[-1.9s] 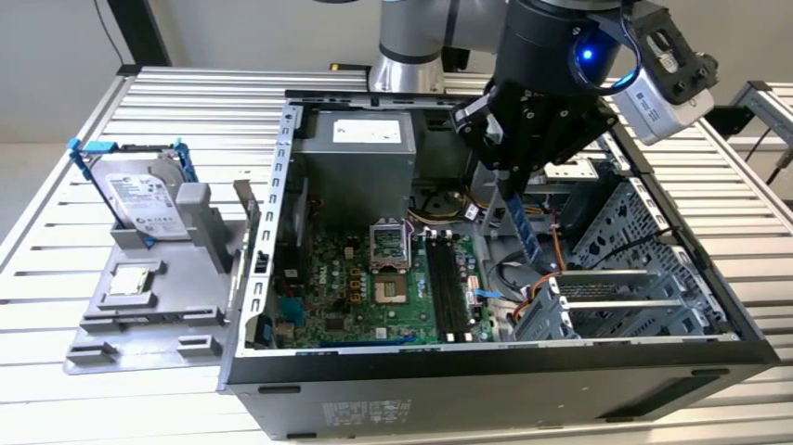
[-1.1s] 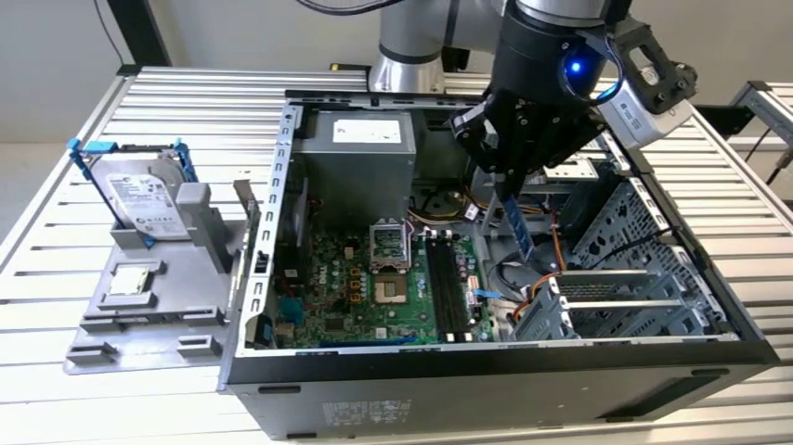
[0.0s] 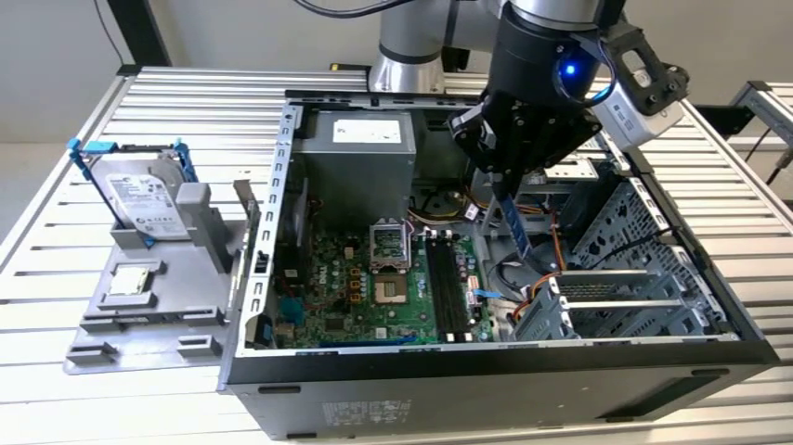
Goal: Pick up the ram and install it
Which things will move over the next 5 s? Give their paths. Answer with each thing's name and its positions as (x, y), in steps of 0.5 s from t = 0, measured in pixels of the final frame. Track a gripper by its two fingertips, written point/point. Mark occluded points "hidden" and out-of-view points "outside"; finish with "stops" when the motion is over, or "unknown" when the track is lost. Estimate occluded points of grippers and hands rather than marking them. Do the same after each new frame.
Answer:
RAM stick: (513, 220) (513, 220) (511, 221) (507, 225) (504, 227) (501, 228) (494, 230) (489, 231) (484, 233) (481, 238) (478, 242)
gripper: (501, 194)/(501, 194) (501, 194)/(501, 194) (500, 195)/(500, 195) (496, 200)/(496, 200) (494, 205)/(494, 205) (491, 205)/(491, 205) (487, 205)/(487, 205) (481, 206)/(481, 206) (478, 211)/(478, 211) (475, 216)/(475, 216) (474, 221)/(474, 221)

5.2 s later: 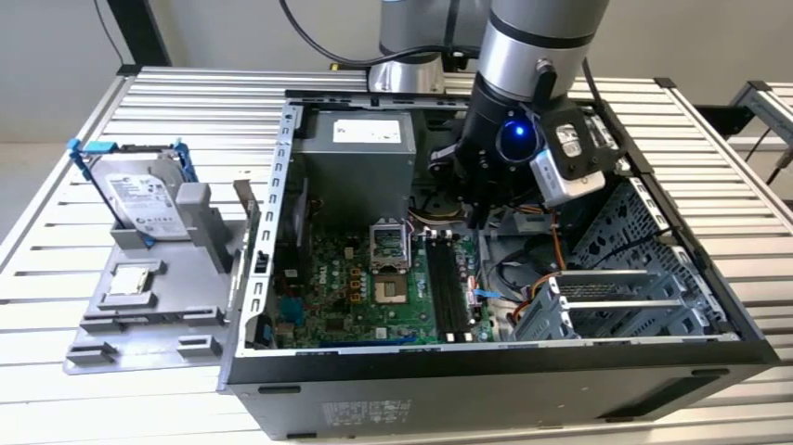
RAM stick: (477, 244) (476, 246) (475, 249) (473, 252) (472, 255) (469, 260) (465, 265) (465, 269) stops
gripper: (473, 223)/(473, 223) (473, 225)/(473, 225) (471, 228)/(471, 228) (470, 229)/(470, 229) (469, 234)/(469, 234) (467, 240)/(467, 240) (462, 246)/(462, 246) (461, 256)/(461, 256) stops

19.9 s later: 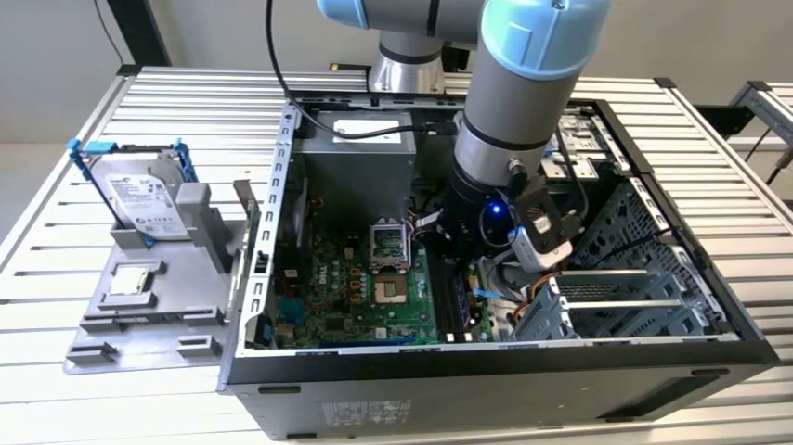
gripper: (456, 270)/(456, 270) (488, 264)/(427, 265) (492, 263)/(424, 265) (495, 256)/(425, 258) (500, 246)/(428, 247) (501, 244)/(428, 246) (463, 252)/(463, 252) stops

